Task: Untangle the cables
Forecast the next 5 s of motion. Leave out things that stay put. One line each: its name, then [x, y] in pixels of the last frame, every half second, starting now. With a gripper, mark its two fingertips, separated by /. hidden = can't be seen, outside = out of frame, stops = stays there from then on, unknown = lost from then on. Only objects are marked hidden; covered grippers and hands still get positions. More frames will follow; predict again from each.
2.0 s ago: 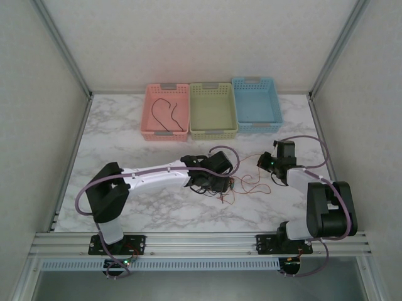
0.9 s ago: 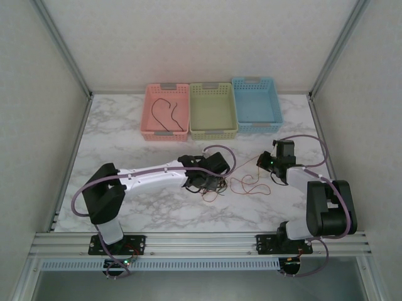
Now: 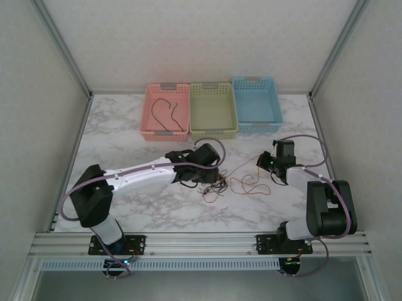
red cable: [237, 184] [237, 184] [237, 184] [233, 183] [229, 183] [223, 183] [221, 184] stops
green cable: [215, 183] [215, 183] [215, 183] [211, 180] [204, 176] [192, 173] [191, 171] [190, 170] [189, 168] stops
black cable: [215, 185] [215, 185] [215, 185] [212, 183] [207, 180] [197, 176] [195, 175] [195, 174] stops
black cable: [215, 186] [215, 186] [215, 186] [212, 184] [207, 182] [197, 178] [195, 176] [195, 175] [194, 174] stops
green cable: [215, 186] [215, 186] [215, 186] [211, 187] [207, 186] [198, 182] [196, 180] [196, 179] stops
left gripper: [215, 176]/[210, 180] [219, 177]/[214, 181] [217, 179]/[215, 181] [211, 178]/[210, 179] [204, 176]/[202, 177] [191, 173]/[190, 174] [189, 172]/[188, 174] [187, 172]/[186, 173] [184, 171]/[183, 173] stops
right gripper: [259, 162]/[259, 164] [259, 162]/[259, 164] [259, 162]/[259, 164] [249, 160]/[249, 162] [235, 160]/[238, 161] [207, 168]/[218, 160] [198, 175]/[207, 167] [198, 171]/[206, 164] [197, 167]/[205, 161] [197, 165]/[204, 160] [200, 165]/[202, 163]

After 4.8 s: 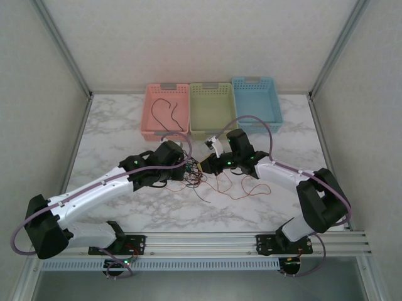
red cable: [219, 183] [218, 184] [213, 184] [209, 185] [219, 177] [226, 170] [225, 170] [224, 170] [224, 170] [222, 170] [212, 184]
green cable: [189, 166] [189, 164] [183, 161] [177, 157] [168, 157] [166, 156] [191, 137] [208, 115] [216, 119] [217, 122] [217, 122]
black cable: [194, 172] [195, 169] [196, 165] [197, 161] [220, 155] [239, 150] [237, 150] [236, 151] [236, 151] [233, 152] [196, 164]
black cable: [193, 173] [195, 170] [198, 164] [202, 157] [225, 153] [242, 150] [240, 150] [240, 151] [239, 151] [236, 152] [201, 163]
green cable: [194, 177] [195, 176] [189, 171] [182, 167] [209, 159] [231, 152] [229, 152] [228, 153] [227, 153] [224, 154] [186, 176]
left gripper: [183, 171]/[182, 173] [183, 171]/[182, 172] [174, 165]/[173, 167] [164, 159]/[164, 161] [155, 158]/[156, 160] [153, 157]/[154, 159] [179, 135]/[180, 137] [200, 112]/[200, 114] [209, 107]/[210, 113] [199, 120]/[200, 126] [186, 156]/[187, 162]
right gripper: [198, 166]/[202, 163] [202, 163]/[203, 162] [217, 157]/[219, 155] [234, 150]/[235, 149] [250, 155]/[251, 154] [262, 159]/[263, 158] [261, 159]/[262, 158] [260, 159]/[261, 158] [260, 159]/[261, 158] [258, 160]/[258, 159] [226, 162]/[227, 160]

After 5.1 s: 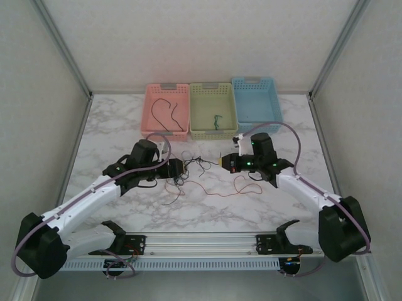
red cable: [210, 187] [208, 188] [207, 188] [206, 188] [201, 186] [198, 187] [196, 188] [194, 188] [193, 189] [200, 184] [210, 178]
black cable: [187, 167] [187, 169] [186, 171] [184, 169] [170, 159] [163, 159] [160, 161] [158, 161] [155, 162] [145, 158] [132, 152]
black cable: [193, 166] [191, 168] [190, 170] [189, 168] [177, 157] [170, 156] [166, 158] [163, 160] [160, 161] [156, 159] [151, 157]
green cable: [177, 182] [176, 183] [175, 184] [174, 183] [163, 176] [160, 177] [158, 179] [156, 180] [153, 180] [151, 175] [150, 167]
left gripper: [183, 164]/[184, 170] [188, 164]/[188, 170] [192, 165]/[191, 170] [184, 165]/[184, 167] [160, 162]/[160, 164] [153, 161]/[153, 163] [151, 161]/[151, 163] [148, 162]/[148, 164] [145, 163]/[145, 165] [131, 163]/[132, 165] [115, 162]/[116, 164]
right gripper: [219, 162]/[219, 161] [217, 164]/[218, 162] [216, 166]/[217, 164] [218, 164]/[219, 162] [236, 164]/[238, 162] [223, 173]/[226, 168] [210, 182]/[212, 176] [208, 191]/[210, 187] [206, 199]/[208, 197] [225, 192]/[227, 190] [250, 180]/[252, 178]

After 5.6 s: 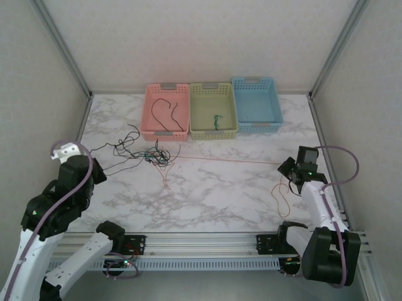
red cable: [222, 171] [221, 179] [218, 185] [209, 181] stops
black cable: [117, 145] [97, 144] [92, 144] [153, 152] [180, 153] [182, 151] [182, 147] [182, 145] [179, 145] [167, 161] [182, 148]
black cable: [146, 153] [146, 161] [149, 169] [171, 174] [182, 175] [182, 174] [182, 172] [182, 170] [184, 167] [197, 162] [194, 176]
green cable: [148, 158] [155, 167] [161, 174] [165, 177] [168, 177] stops
left gripper: [95, 162]/[97, 164] [69, 159]/[71, 160] [60, 156]/[62, 156] [120, 150]/[121, 151] [148, 147]/[148, 149] [151, 145]/[152, 147] [150, 144]/[151, 146] [150, 144]/[151, 145] [147, 146]/[148, 148] [135, 155]/[136, 157] [146, 147]/[146, 149]
right gripper: [280, 166]/[281, 164] [284, 166]/[286, 165] [284, 165]/[285, 164] [263, 157]/[264, 156] [236, 156]/[239, 152] [215, 162]/[225, 152] [201, 168]/[213, 155] [199, 161]/[206, 155] [206, 151]/[209, 149] [227, 147]/[230, 145] [222, 162]/[233, 159]

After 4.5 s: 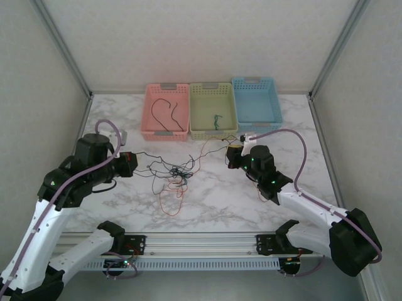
black cable: [167, 161] [182, 148] [188, 145] [189, 145] [189, 145] [190, 142] [196, 139] [203, 135] [210, 134] [212, 133] [221, 130]
black cable: [197, 162] [194, 176] stops
left gripper: [135, 155]/[136, 157] [146, 147]/[146, 149] [154, 144]/[154, 145] [156, 144]/[156, 146] [156, 145]/[156, 147] [161, 148]/[147, 149] [173, 154]/[160, 157] [186, 160]/[180, 166] [203, 160]/[197, 164] [206, 152]/[200, 155] [190, 154]/[186, 159]
right gripper: [227, 147]/[230, 145] [222, 162]/[233, 159] [214, 159]/[226, 147] [209, 151]/[218, 141] [211, 145]/[216, 141] [220, 141]/[222, 139] [228, 141]/[230, 139] [235, 142]/[238, 139] [238, 142]/[241, 140] [238, 142]/[241, 140] [244, 143]/[247, 140]

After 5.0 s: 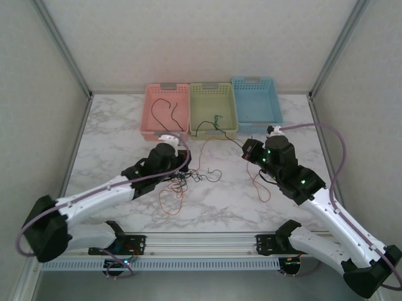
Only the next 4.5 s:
black cable: [221, 130] [229, 130] [199, 102] [177, 88] [174, 97] [171, 106] [169, 113] stops
green cable: [175, 176] [173, 176] [172, 176] [172, 176] [172, 176] [172, 176] [171, 175] [165, 172] stops
left gripper: [190, 154]/[186, 159] [161, 164]/[156, 165] [155, 167]/[151, 169] [153, 169]/[150, 171] [152, 168]/[149, 169] [152, 167]/[148, 168] [150, 165]/[147, 166] [144, 157]/[142, 156] stops
right gripper: [244, 143]/[247, 140] [250, 140]/[252, 138] [215, 108]/[216, 106] [187, 93]/[188, 92] [185, 105]/[186, 101] [183, 116]/[185, 110] [184, 129]/[187, 122] [201, 157]/[204, 151] [199, 154]/[202, 149] [197, 152]/[202, 148]

